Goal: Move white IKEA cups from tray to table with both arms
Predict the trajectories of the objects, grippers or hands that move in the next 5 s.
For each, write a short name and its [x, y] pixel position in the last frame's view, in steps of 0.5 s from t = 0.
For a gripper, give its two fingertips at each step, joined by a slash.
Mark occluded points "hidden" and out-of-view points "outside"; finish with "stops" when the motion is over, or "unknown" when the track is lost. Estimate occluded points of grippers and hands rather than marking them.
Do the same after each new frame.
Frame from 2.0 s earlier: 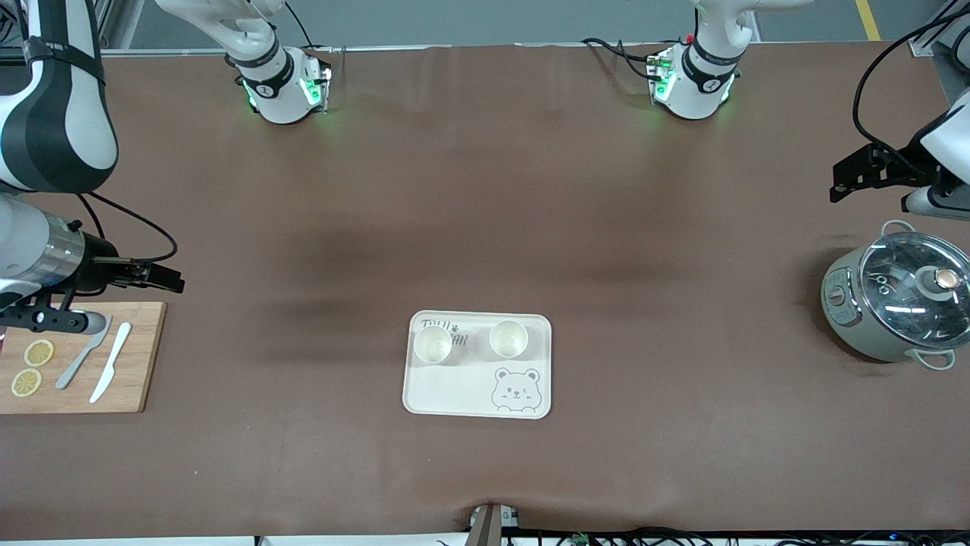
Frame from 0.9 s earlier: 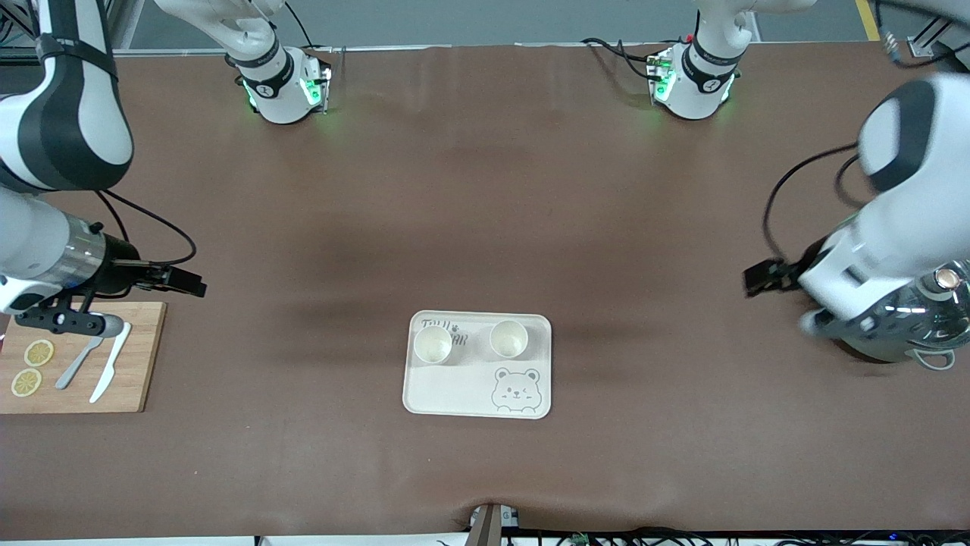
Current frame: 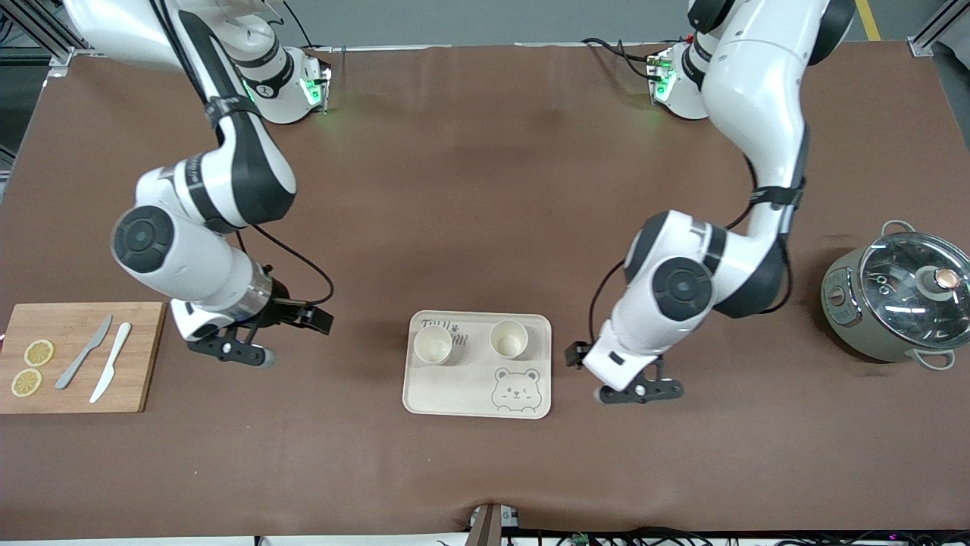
white cup: [433, 344] [433, 344] [433, 344] [433, 344] [433, 344] [433, 344] [433, 344] [429, 344] [408, 344] [328, 337] [234, 326]
white cup: [508, 338] [508, 338] [508, 338] [508, 338] [508, 338] [510, 338] [526, 334] [570, 321] [634, 283] [678, 259] [709, 255]
robot's left gripper: [578, 364]/[625, 360] [525, 349]/[568, 342] [507, 339]/[549, 331] [507, 339]/[547, 331] [514, 339]/[546, 333] [528, 335]/[530, 335] [541, 335]/[542, 334] [581, 327]/[582, 326] [647, 287]/[648, 287] [692, 262]/[693, 262] [721, 262]/[723, 262]
robot's right gripper: [284, 320]/[328, 330] [341, 331]/[384, 337] [375, 334]/[416, 340] [391, 336]/[431, 342] [398, 339]/[437, 345] [404, 340]/[442, 345] [414, 345]/[431, 347] [421, 347]/[423, 347] [406, 347]/[408, 348] [318, 339]/[320, 339] [224, 330]/[226, 330]

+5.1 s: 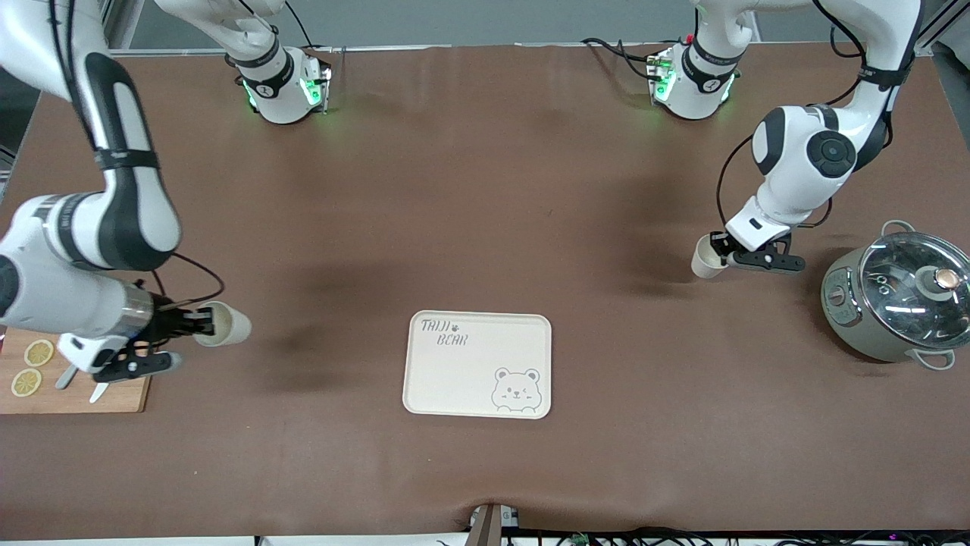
white cup: [223, 325] [225, 329] [228, 334] [234, 341] stops
robot's left gripper: [724, 262]/[726, 262] [736, 262]/[737, 263] [730, 265]/[732, 265] [727, 269]/[729, 269] [721, 269]/[734, 271] [711, 266]/[751, 273] [726, 259]/[770, 266] [756, 273]/[805, 276] [776, 298]/[830, 294] [796, 283]/[855, 279] [830, 258]/[895, 256]
robot's right gripper: [212, 331]/[214, 330] [207, 336]/[209, 336] [216, 341]/[218, 341] [224, 349]/[226, 349] [231, 351]/[232, 351] [221, 354]/[239, 350] [207, 355]/[246, 346] [178, 340]/[221, 329] [127, 300]/[176, 293] [155, 288]/[206, 286] [118, 270]/[177, 269]

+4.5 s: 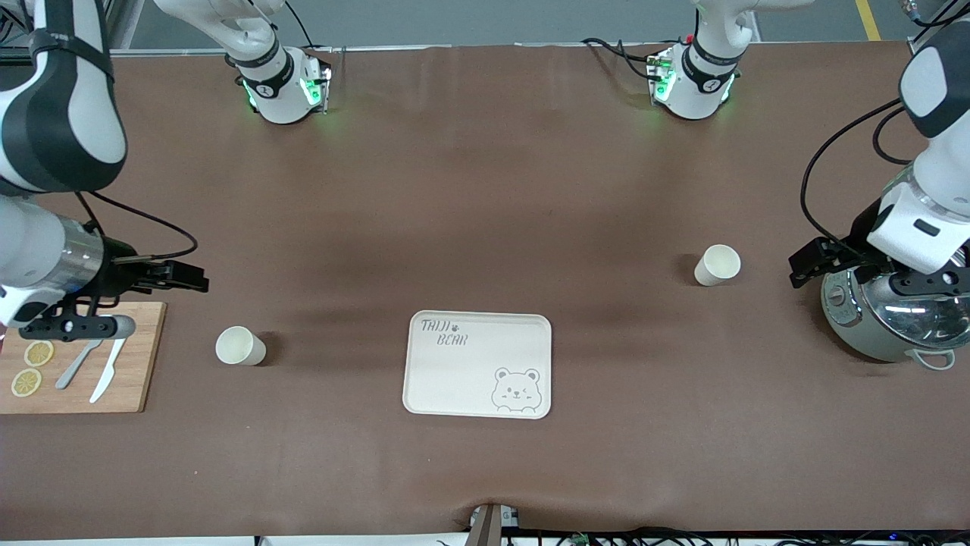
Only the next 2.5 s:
robot's left gripper: [796, 283]/[855, 279] [830, 258]/[895, 256] [850, 221]/[920, 222] [845, 203]/[917, 205] [829, 194]/[898, 201] [823, 191]/[890, 200]
robot's right gripper: [155, 288]/[207, 286] [118, 270]/[176, 269] [88, 262]/[150, 263] stops

